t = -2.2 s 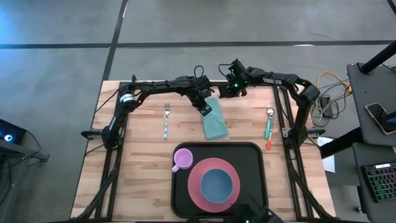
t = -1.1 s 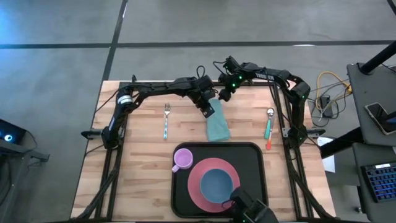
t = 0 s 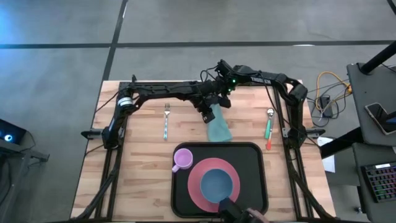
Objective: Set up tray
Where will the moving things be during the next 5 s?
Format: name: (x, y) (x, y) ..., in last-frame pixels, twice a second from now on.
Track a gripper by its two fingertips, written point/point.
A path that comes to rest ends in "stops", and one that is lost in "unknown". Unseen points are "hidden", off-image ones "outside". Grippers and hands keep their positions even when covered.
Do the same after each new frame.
teal cloth napkin: (218, 123) (217, 123) (217, 123) (217, 123) (217, 123) (217, 123) (217, 121) (219, 118) (236, 126) (248, 146) (252, 173)
robot's left gripper: (212, 115)/(212, 115) (210, 117)/(210, 117) (207, 116)/(207, 116) (201, 123)/(201, 123) (203, 125)/(203, 125) (205, 124)/(205, 124) (202, 120)/(202, 120) (192, 105)/(192, 105) (174, 104)/(174, 104) stops
robot's right gripper: (214, 103)/(214, 98) (215, 110)/(214, 104) (216, 112)/(218, 107) (217, 117)/(221, 114) (212, 120)/(216, 118) (210, 124)/(213, 121) (214, 119)/(214, 119) (218, 113)/(218, 113) (233, 114)/(233, 114) (253, 143)/(253, 143) (251, 175)/(251, 175)

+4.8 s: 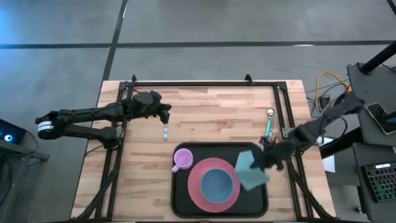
teal cloth napkin: (251, 170) (254, 179) (254, 175) (256, 180) (252, 184) (256, 181) stops
robot's left gripper: (172, 106)/(172, 106) (172, 107)/(172, 107) (172, 107)/(172, 107) (172, 107)/(172, 107) (172, 107)/(172, 107) (172, 107)/(172, 107) (172, 107)/(172, 107) (166, 112)/(166, 112) (158, 117)/(162, 117) (163, 120)/(168, 121) (168, 122)/(173, 123)
robot's right gripper: (251, 168)/(251, 168) (255, 176)/(255, 176) (256, 168)/(257, 168) (256, 173)/(257, 173) (251, 178)/(256, 177) (261, 163)/(268, 159) (259, 139)/(267, 138) (245, 122)/(251, 121) (231, 116)/(237, 114) (229, 119)/(234, 117) (230, 120)/(234, 117)

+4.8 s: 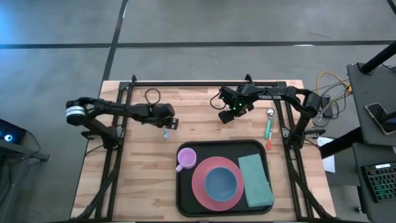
metal fork: (166, 121) (170, 120) (174, 116) (189, 96) (189, 79) (196, 81) (199, 84) (203, 89) (203, 85) (207, 81) (211, 79)
robot's left gripper: (165, 123)/(171, 124) (170, 121)/(172, 121) (174, 117)/(175, 117) (189, 98)/(190, 98) (189, 79)/(189, 79) (196, 80)/(196, 80) (199, 86)/(199, 86) (202, 90)/(202, 90) (204, 89)/(204, 89) (206, 81)/(207, 82) (211, 82)/(211, 82)
robot's right gripper: (229, 120)/(235, 117) (230, 120)/(235, 118) (230, 122)/(233, 120) (218, 120)/(221, 119) (203, 105)/(203, 104) (201, 102)/(201, 98) (203, 95)/(205, 90) (205, 86)/(209, 84) (206, 89)/(209, 86) (207, 98)/(211, 95) (209, 98)/(214, 95)

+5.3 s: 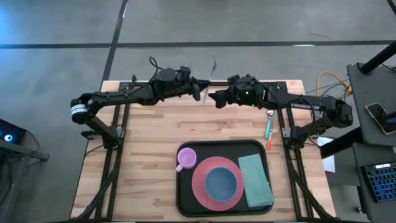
metal fork: (210, 79) (211, 81) (212, 83) (213, 84) (212, 85) (214, 84) (233, 113) (244, 140) (249, 165) (248, 183) (247, 185)
robot's left gripper: (210, 81)/(210, 81) (210, 82)/(210, 83) (212, 87)/(212, 87) (212, 87)/(212, 87) (211, 89)/(211, 90) (203, 92)/(204, 93) (195, 101)/(195, 102) (192, 106)/(192, 106) stops
robot's right gripper: (209, 95)/(215, 93) (206, 95)/(211, 94) (206, 95)/(211, 94) (206, 96)/(208, 96) (207, 97)/(208, 97) (210, 95)/(211, 95) (232, 123)/(233, 123) (246, 150)/(247, 150) (249, 175)/(249, 176) (245, 191)/(245, 192) (244, 191)/(244, 191)

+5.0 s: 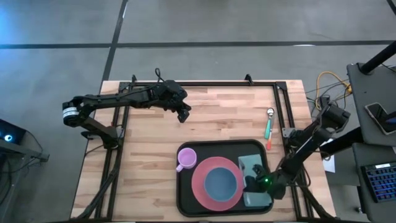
metal fork: (247, 185) (249, 181) (250, 180) (251, 180) (249, 179) (248, 178) stops
robot's right gripper: (244, 191)/(244, 191) (249, 190)/(250, 190) (249, 190)/(250, 190) (250, 191)/(254, 191) (244, 180)/(246, 180) (244, 178)/(247, 178) (249, 168)/(252, 168) (248, 169)/(249, 169) (247, 170)/(248, 170) (241, 169)/(242, 168) (241, 156)/(242, 156)

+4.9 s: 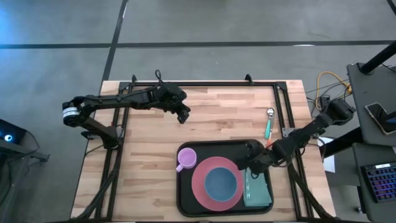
teal cloth napkin: (255, 181) (255, 181) (251, 182) (244, 183) (241, 181) (241, 181) (241, 181) (241, 181) (240, 181) (238, 180) (236, 179)
metal fork: (247, 177) (247, 177) (244, 178) (237, 179) (233, 178) (233, 178) (233, 178) (233, 177) (232, 177) (230, 176) (228, 175)
black tray: (224, 178) (224, 178) (221, 179) (213, 180) (210, 180) (210, 180) (210, 180) (210, 180) (209, 180) (207, 178) (204, 176)
purple mug: (186, 159) (186, 159) (184, 159) (177, 161) (173, 162) (173, 162) (173, 162) (173, 162) (172, 161) (172, 158) (171, 156)
pink plate: (218, 183) (218, 183) (215, 184) (209, 185) (205, 185) (205, 185) (205, 185) (205, 185) (205, 185) (203, 183) (201, 181)
blue bowl: (220, 184) (220, 184) (218, 185) (212, 186) (208, 186) (208, 186) (208, 186) (208, 186) (207, 185) (205, 183) (203, 181)
robot's left gripper: (190, 109)/(190, 110) (190, 109)/(190, 110) (189, 111)/(189, 111) (189, 111)/(189, 111) (182, 114)/(183, 115) (161, 135)/(161, 135) (156, 149)/(156, 150) (161, 162)/(161, 162) (165, 164)/(165, 164) (167, 156)/(167, 156) (170, 145)/(170, 145)
robot's right gripper: (240, 161)/(241, 161) (259, 148)/(260, 148) (275, 163)/(277, 162) (260, 173)/(262, 173) (261, 168)/(262, 168) (258, 164)/(259, 164) (254, 159)/(255, 159) (253, 158)/(254, 157) (253, 158)/(255, 158) (253, 157)/(254, 157) (251, 155)/(252, 154)

